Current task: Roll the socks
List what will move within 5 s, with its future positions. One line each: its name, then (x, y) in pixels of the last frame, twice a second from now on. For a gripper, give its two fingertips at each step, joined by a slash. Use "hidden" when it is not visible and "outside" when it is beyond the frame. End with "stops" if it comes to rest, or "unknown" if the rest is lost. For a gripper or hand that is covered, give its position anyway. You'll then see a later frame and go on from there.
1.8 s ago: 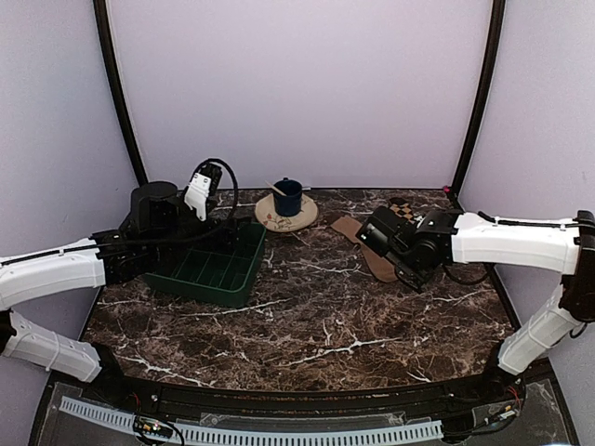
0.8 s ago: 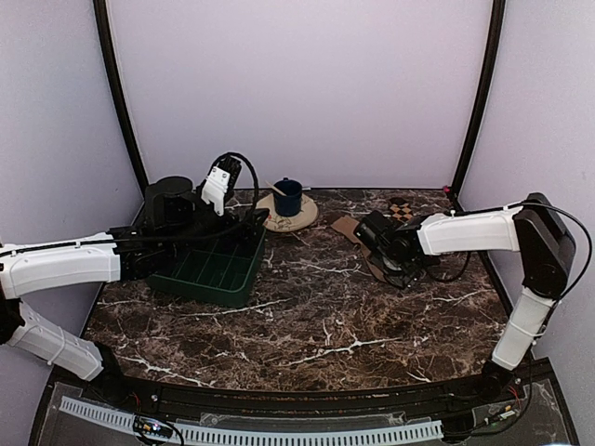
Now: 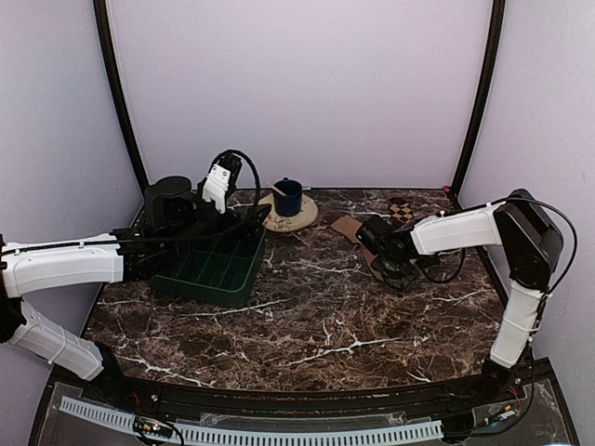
tan ribbed sock: (370, 248) (370, 249) (371, 254) (374, 266) (379, 281) (382, 286) (383, 289) (383, 290) (380, 290) (369, 289) (359, 292)
robot's left gripper: (235, 188)/(270, 206) (240, 192)/(274, 211) (246, 196)/(280, 215) (272, 201)/(303, 222) (323, 222)/(346, 245) (346, 242)/(364, 260) (354, 251)/(364, 259) (362, 257)/(370, 264) (357, 260)/(362, 263) (335, 260)/(338, 260) (317, 273)/(318, 273)
robot's right gripper: (386, 267)/(403, 283) (389, 270)/(401, 280) (395, 278)/(399, 282) (399, 301)/(403, 302) (411, 309)/(415, 311) (410, 315)/(414, 317) (402, 326)/(407, 328) (399, 328)/(404, 330) (400, 326)/(404, 328) (405, 323)/(409, 325) (405, 316)/(418, 322)

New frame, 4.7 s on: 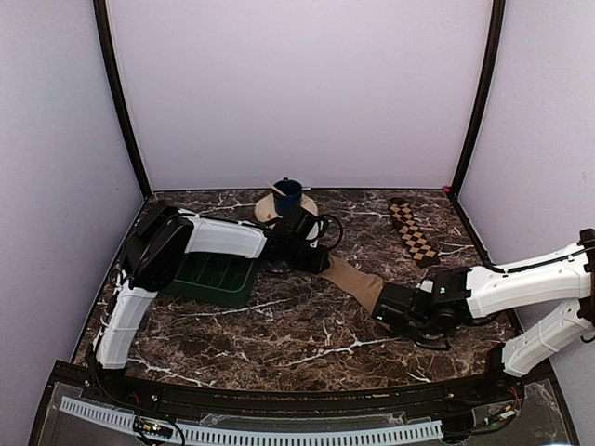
tan ribbed sock: (363, 289) (355, 294) (351, 297) (350, 300) (350, 302) (346, 299) (336, 298) stops
robot's left gripper: (325, 268)/(326, 268) (308, 281)/(310, 281) (304, 289)/(306, 289) (304, 292)/(306, 292) (300, 295)/(311, 296) (291, 277)/(305, 279) (273, 274)/(286, 276) (265, 276)/(279, 278) (265, 276)/(278, 278) (263, 276)/(277, 278) (284, 279)/(297, 282)
robot's right gripper: (405, 321)/(413, 325) (402, 308)/(419, 315) (401, 313)/(414, 318) (404, 313)/(407, 314) (416, 306)/(418, 307) (391, 279)/(394, 280) (345, 275)/(348, 275) (327, 286)/(331, 286) (318, 288)/(323, 288) (303, 288)/(320, 288) (329, 280)/(346, 282)

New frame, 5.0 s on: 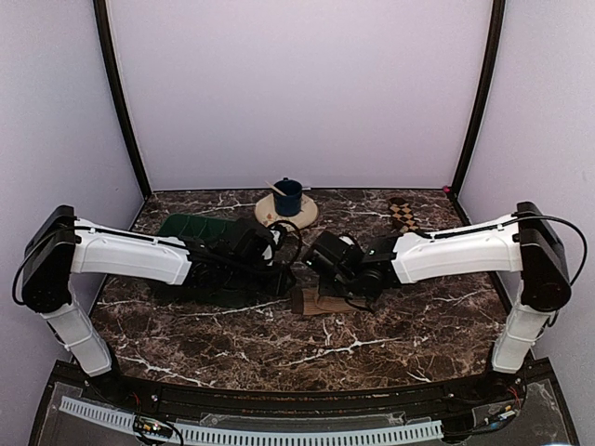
robot's left gripper: (281, 278)/(295, 281) (316, 285)/(328, 290) (310, 290)/(323, 295) (312, 292)/(323, 297) (317, 294)/(318, 295) (329, 289)/(329, 289) (333, 275)/(333, 275) (329, 266)/(329, 266) (319, 271)/(319, 271) (311, 277)/(312, 277) (308, 278)/(309, 278)
robot's right gripper: (327, 280)/(344, 282) (359, 288)/(375, 291) (364, 285)/(381, 289) (368, 285)/(384, 289) (371, 287)/(387, 291) (377, 287)/(392, 291) (380, 285)/(395, 290) (376, 286)/(391, 290) (369, 284)/(385, 288) (365, 286)/(380, 289) (360, 284)/(374, 287)

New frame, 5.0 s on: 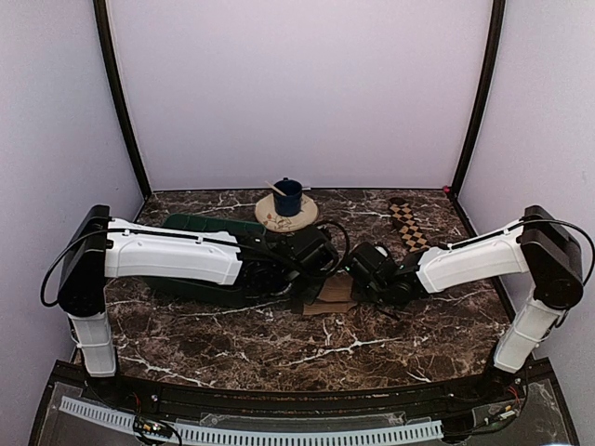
tan ribbed sock: (329, 295) (329, 295) (328, 296) (326, 297) (321, 297) (317, 298) (312, 298) (311, 298) (310, 298) (310, 302) (314, 304)
robot's left gripper: (308, 278)/(309, 279) (308, 279)/(309, 280) (306, 283)/(306, 284) (303, 288)/(303, 288) (294, 295)/(294, 296) (285, 298)/(286, 299) (274, 299)/(280, 302) (272, 297)/(278, 299) (272, 291)/(278, 293) (276, 283)/(282, 286) (293, 279)/(298, 282)
robot's right gripper: (360, 284)/(374, 287) (359, 284)/(374, 287) (355, 284)/(370, 287) (354, 290)/(369, 292) (349, 293)/(365, 295) (344, 292)/(360, 293) (342, 292)/(358, 292) (342, 292)/(357, 292) (341, 296)/(357, 296) (340, 307)/(355, 307) (333, 323)/(349, 322)

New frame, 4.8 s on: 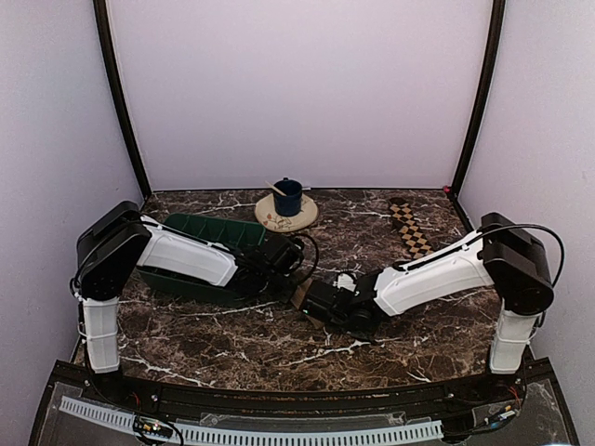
robot's left gripper: (284, 280)/(290, 283) (304, 277)/(309, 280) (307, 275)/(318, 282) (295, 257)/(311, 266) (269, 274)/(286, 282) (265, 276)/(281, 283) (265, 274)/(281, 282) (265, 277)/(281, 284) (270, 285)/(285, 295) (272, 305)/(285, 320) (289, 319)/(300, 339)
robot's right gripper: (336, 315)/(352, 315) (329, 330)/(345, 329) (331, 340)/(357, 334) (336, 336)/(359, 319) (334, 351)/(347, 326) (336, 349)/(343, 327) (334, 350)/(338, 335) (334, 340)/(334, 339) (329, 343)/(329, 343) (322, 337)/(322, 337) (320, 337)/(320, 337)

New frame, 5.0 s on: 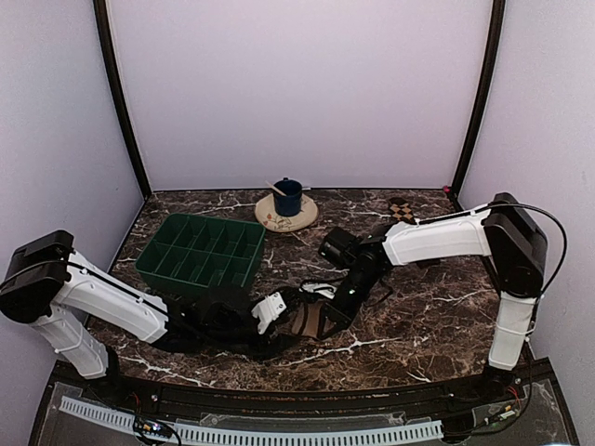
tan ribbed sock: (313, 314) (313, 314) (313, 314) (313, 314) (313, 314) (314, 315) (316, 319) (317, 321) stops
robot's left gripper: (289, 319)/(300, 339) (300, 323)/(308, 347) (307, 322)/(313, 341) (312, 329)/(315, 338) (314, 335)/(314, 336) (313, 340)/(313, 341) (311, 342)/(311, 343) (310, 335)/(310, 336) (309, 339)/(309, 340) (305, 342)/(306, 343) (303, 342)/(303, 343)
robot's right gripper: (320, 337)/(320, 337) (319, 336)/(319, 336) (319, 335)/(319, 335) (320, 335)/(320, 335) (321, 334)/(321, 334) (321, 335)/(323, 333) (322, 333)/(326, 329) (327, 329)/(332, 325) (333, 320)/(339, 316) (338, 319)/(345, 313) (328, 341)/(338, 327)

